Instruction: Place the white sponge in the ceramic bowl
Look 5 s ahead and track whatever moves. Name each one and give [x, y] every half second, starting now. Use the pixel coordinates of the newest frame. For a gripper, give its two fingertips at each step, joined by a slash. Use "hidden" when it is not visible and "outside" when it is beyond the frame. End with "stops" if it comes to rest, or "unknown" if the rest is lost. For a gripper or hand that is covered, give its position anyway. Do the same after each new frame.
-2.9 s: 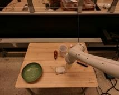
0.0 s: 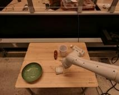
white sponge: [61, 70] [61, 70] [61, 70] [61, 70] [61, 70] [61, 70] [61, 70] [61, 70] [61, 70] [59, 69] [50, 67]
robot gripper: [65, 75]/[60, 64] [63, 74]/[60, 62] [62, 73]/[60, 60] [61, 72]/[60, 57] [60, 71]/[59, 55] [63, 74]/[59, 59] [65, 76]/[60, 62] [65, 74]/[62, 65] [64, 73]/[62, 66] [62, 72]/[60, 65] [53, 70]/[51, 63]

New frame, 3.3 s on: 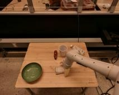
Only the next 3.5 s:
white sponge: [61, 70] [61, 70] [60, 69] [54, 68] [44, 67] [37, 70] [33, 71] [32, 71]
robot gripper: [66, 77]/[61, 64] [64, 73]/[62, 66] [63, 72]/[61, 65] [57, 70]/[55, 64] [47, 69]/[45, 63] [40, 71]/[38, 66] [36, 73]/[34, 67] [35, 73]/[33, 67]

